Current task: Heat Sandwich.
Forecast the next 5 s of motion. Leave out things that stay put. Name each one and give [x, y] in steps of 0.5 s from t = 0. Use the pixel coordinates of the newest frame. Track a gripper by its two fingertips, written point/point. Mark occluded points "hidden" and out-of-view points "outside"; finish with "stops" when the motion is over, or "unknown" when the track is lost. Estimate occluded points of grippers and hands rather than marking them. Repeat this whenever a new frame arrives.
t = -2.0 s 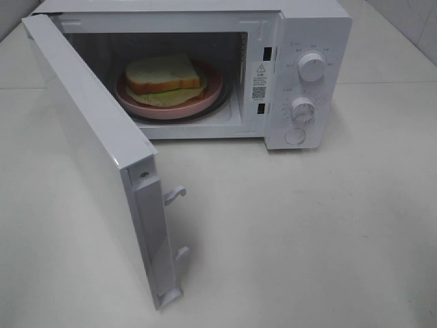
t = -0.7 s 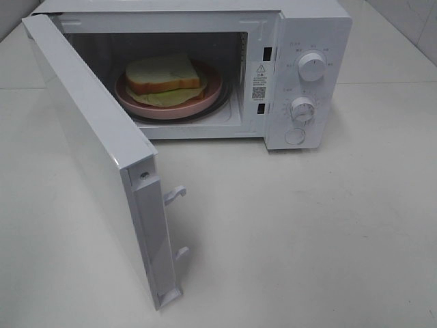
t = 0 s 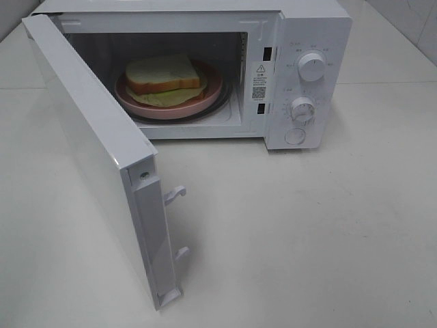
white microwave door: [104, 152] [104, 152] [104, 152] [104, 152] [104, 152] [104, 152] [104, 152] [104, 152] [104, 152] [106, 150] [112, 147]

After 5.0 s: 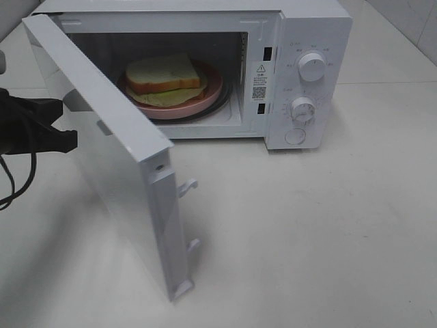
white microwave door: [112, 147] [135, 119] [158, 92] [159, 88] stops
left gripper: [59, 104]/[62, 109] [113, 88]/[116, 93] [167, 72]/[171, 77] [218, 70]/[223, 74] [250, 70]/[254, 73] [259, 67]/[264, 70] [259, 67]/[264, 70] [238, 63]/[242, 66] [240, 88]/[244, 92] [244, 141]/[248, 146] [170, 168]/[174, 173]

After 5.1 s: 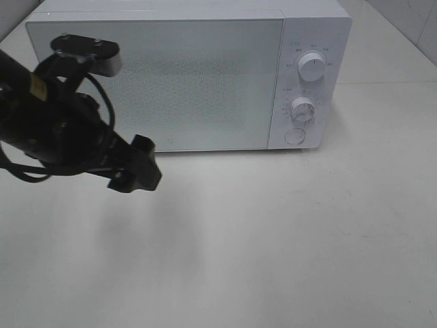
left gripper: [156, 174]/[159, 179] [66, 159]/[66, 166] outside outside outside outside outside outside outside outside outside

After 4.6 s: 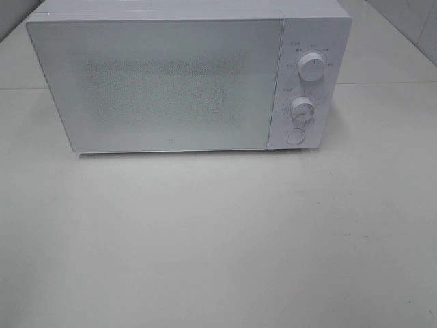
right gripper: outside outside outside outside [426, 55]/[431, 51] [403, 52]/[409, 47] [383, 97]/[395, 94] [337, 129]/[373, 130] [308, 155]/[357, 155] [308, 144]/[355, 144] [291, 119]/[331, 119]

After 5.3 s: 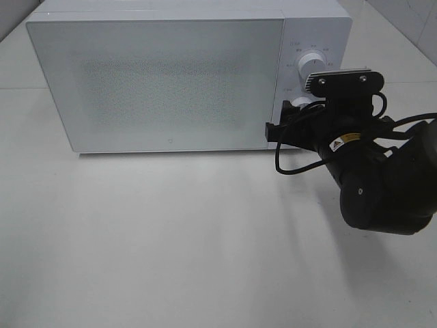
right gripper: [285, 107]/[324, 107] [285, 107]/[319, 107] [288, 109]/[316, 108] [290, 109]/[314, 109] [290, 109]/[314, 110] [292, 104]/[313, 116] [296, 101]/[308, 119] [300, 98]/[303, 122] [304, 98]/[300, 122] stops

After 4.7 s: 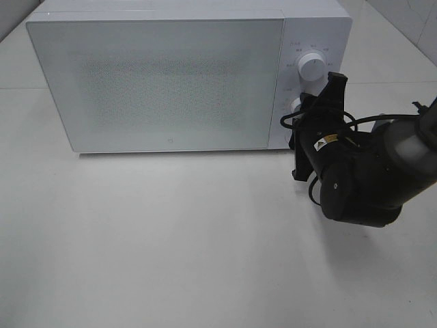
right gripper: [305, 98]/[298, 122] [306, 96]/[298, 127] [310, 93]/[301, 131] [313, 101]/[307, 142] [313, 113]/[314, 145] [312, 125]/[320, 147] [308, 143]/[322, 152] [294, 185]/[301, 184] [317, 221]/[321, 215] [366, 237]/[370, 231] outside

